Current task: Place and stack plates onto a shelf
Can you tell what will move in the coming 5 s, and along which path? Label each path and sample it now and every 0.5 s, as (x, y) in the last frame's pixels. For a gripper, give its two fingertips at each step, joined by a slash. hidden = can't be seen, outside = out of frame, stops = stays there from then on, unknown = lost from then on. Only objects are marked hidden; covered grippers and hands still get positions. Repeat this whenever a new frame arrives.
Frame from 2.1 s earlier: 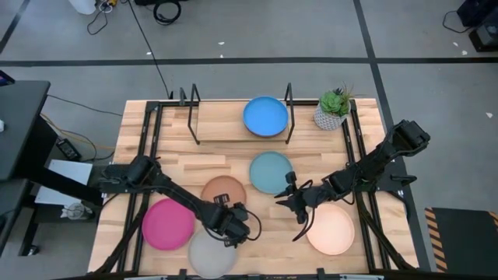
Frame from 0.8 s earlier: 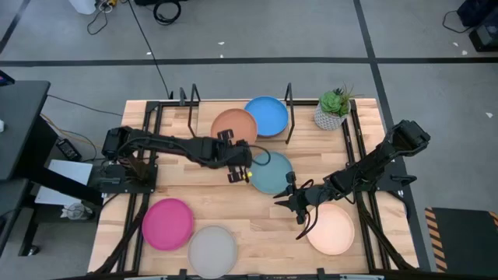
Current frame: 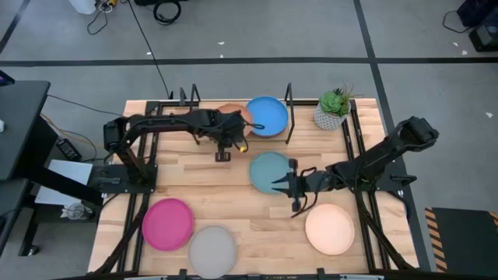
terracotta plate: (231, 123) (224, 118) (216, 110) (217, 116) (221, 119) stops
robot's left gripper: (231, 143)/(231, 143) (223, 138)/(223, 138) (218, 128)/(218, 128) (218, 133)/(218, 134) (222, 135)/(222, 136) (224, 136)/(224, 138) (227, 137)/(227, 143) (224, 134)/(224, 140) (227, 144)/(226, 150) (242, 177)/(241, 183) (254, 180)/(251, 185)
robot's right gripper: (272, 188)/(272, 183) (267, 182)/(267, 177) (265, 182)/(265, 177) (264, 182)/(265, 177) (264, 182)/(265, 177) (264, 183)/(265, 178) (265, 184)/(265, 179) (265, 184)/(265, 179) (265, 184)/(265, 179) (266, 184)/(266, 179) (269, 198)/(269, 193)

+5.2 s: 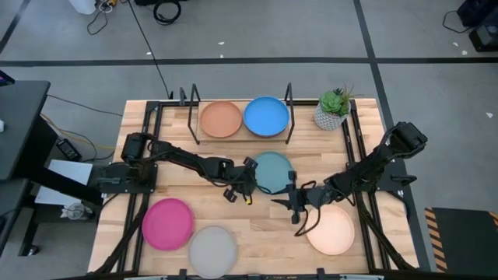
teal plate: (272, 172) (263, 170) (254, 166) (238, 133) (225, 116) (223, 116) stops
robot's left gripper: (253, 180)/(250, 185) (249, 186)/(249, 187) (244, 186)/(244, 186) (237, 149)/(237, 149) (225, 134)/(225, 134) (225, 133)/(225, 135) (229, 128)/(229, 135) (231, 168)/(231, 175) (226, 145)/(227, 151) (225, 123)/(228, 129) (224, 125)/(227, 131)

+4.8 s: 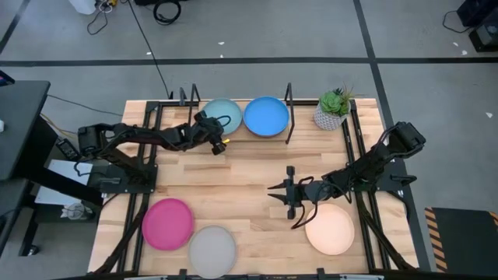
gray plate: (212, 252) (212, 252) (212, 252) (212, 252) (213, 251) (216, 238) (222, 211) (226, 182) stops
robot's left gripper: (221, 126)/(224, 132) (236, 168)/(235, 174) (216, 215)/(216, 221) (214, 221)/(214, 228) (214, 222)/(214, 228) (220, 216)/(220, 216) (228, 179)/(228, 179) (229, 155)/(228, 159) (229, 199)/(227, 206) (236, 200)/(236, 208) (234, 196)/(235, 203)
robot's right gripper: (268, 194)/(268, 189) (269, 194)/(269, 189) (268, 192)/(268, 187) (263, 184)/(263, 179) (261, 182)/(260, 177) (261, 185)/(261, 180) (263, 190)/(263, 185) stops

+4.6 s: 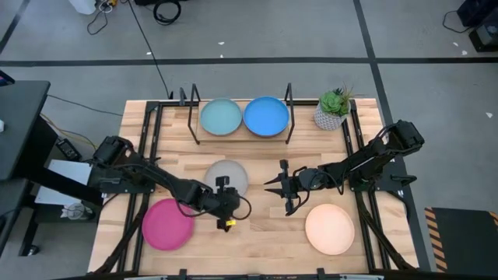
gray plate: (226, 181) (226, 181) (227, 177) (228, 158) (230, 138) (226, 121) (221, 116) stops
robot's left gripper: (237, 199)/(238, 207) (232, 195)/(234, 202) (231, 199)/(231, 204) (232, 195)/(232, 195) (236, 159)/(236, 159) (235, 137)/(235, 137) (228, 130)/(228, 131) (228, 131)/(229, 135) (227, 127)/(229, 131) (220, 129)/(221, 133) (225, 139)/(226, 144)

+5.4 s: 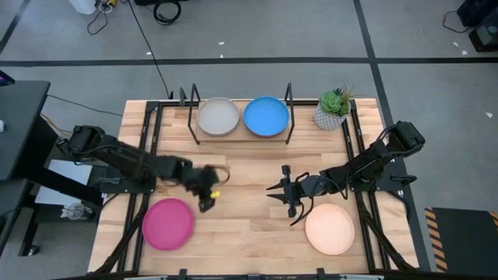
magenta plate: (168, 224) (168, 224) (168, 224) (168, 224) (172, 221) (199, 196) (238, 148) (254, 128) (260, 122) (266, 117) (266, 117)
robot's left gripper: (214, 196)/(215, 200) (201, 222)/(204, 226) (199, 229)/(203, 233) (189, 233)/(193, 236) (187, 233)/(190, 235) (209, 219)/(209, 219) (232, 170)/(232, 170) (250, 139)/(250, 139) (253, 133)/(252, 133) (259, 126)/(257, 133) (243, 154)/(243, 159)
robot's right gripper: (267, 195)/(266, 190) (268, 197)/(267, 193) (265, 196)/(264, 191) (263, 192)/(262, 188) (262, 190)/(261, 186) (264, 195)/(262, 190) (270, 213)/(269, 208) (277, 221)/(276, 216) (280, 223)/(279, 218) stops

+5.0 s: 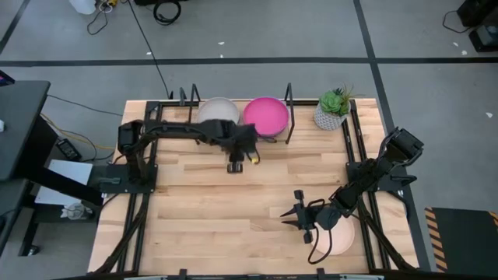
pale peach plate: (330, 229) (330, 229) (330, 229) (330, 229) (330, 229) (330, 229) (330, 229) (330, 229) (330, 229) (330, 228) (313, 206)
robot's left gripper: (243, 154)/(243, 159) (244, 200)/(243, 204) (236, 189)/(236, 191) (226, 171)/(226, 173) (223, 185)/(223, 187) (219, 190)/(218, 191) (222, 183)/(222, 185) (221, 183)/(221, 184) (220, 184)/(219, 186) (220, 184)/(220, 186) (224, 183)/(224, 185)
robot's right gripper: (282, 222)/(281, 217) (282, 218)/(281, 214) (276, 202)/(276, 197) (289, 189)/(289, 185) (315, 209)/(315, 200) (326, 207)/(325, 199) (298, 188)/(299, 182) (323, 209)/(323, 202) (334, 222)/(334, 214) (323, 215)/(323, 208) (293, 198)/(294, 191)

